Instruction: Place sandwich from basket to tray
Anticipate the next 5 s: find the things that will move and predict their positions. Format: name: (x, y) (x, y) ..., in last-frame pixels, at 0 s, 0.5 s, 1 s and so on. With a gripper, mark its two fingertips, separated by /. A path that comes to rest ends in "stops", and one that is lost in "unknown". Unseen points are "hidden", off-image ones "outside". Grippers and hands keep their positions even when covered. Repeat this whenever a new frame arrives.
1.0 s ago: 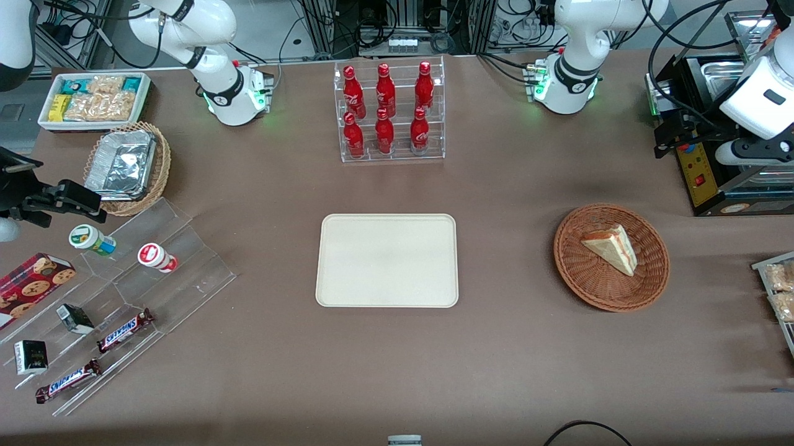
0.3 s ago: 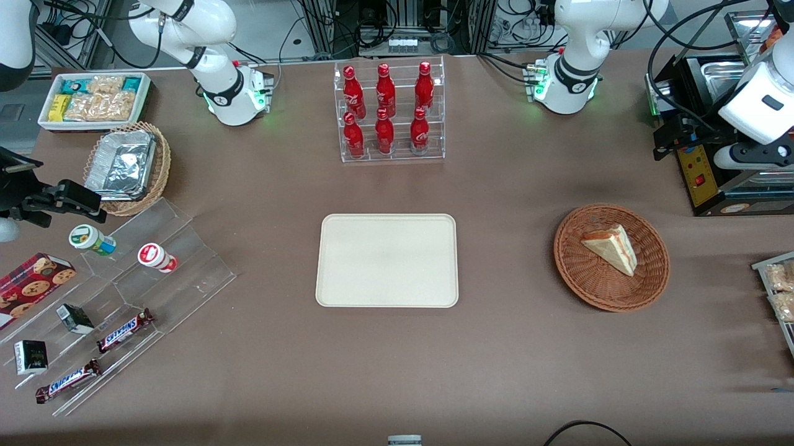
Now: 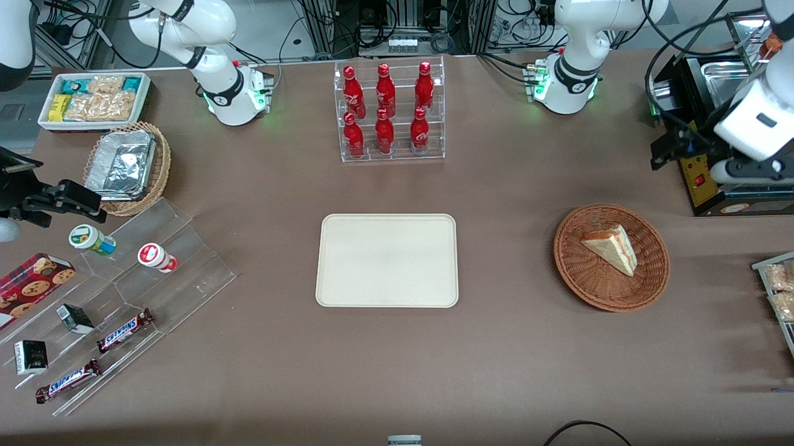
triangular sandwich: (612, 249) (612, 249) (612, 249) (612, 249) (612, 250) (613, 254) (591, 261) (538, 263) (476, 261) (439, 260) (432, 262)
gripper: (654, 167)/(706, 166) (636, 222)/(678, 210) (625, 243)/(654, 222) (608, 251)/(629, 227) (602, 253)/(621, 228) (602, 251)/(610, 239) (599, 257)/(607, 248) (527, 252)/(538, 246) (465, 246)/(476, 242) (433, 247)/(444, 246) (424, 252)/(436, 251)

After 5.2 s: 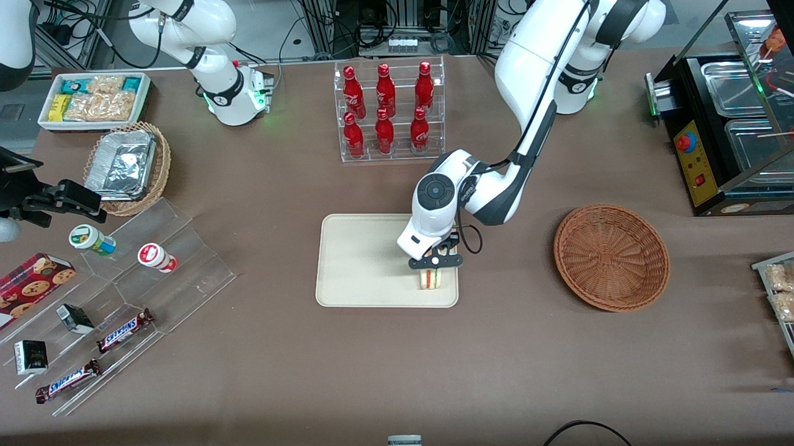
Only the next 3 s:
gripper: (424, 252)/(436, 251) (419, 252)/(441, 251) (425, 250)/(459, 247) (494, 251)/(533, 240) (570, 234)/(611, 224) (628, 207)/(672, 199) (655, 185)/(705, 182)

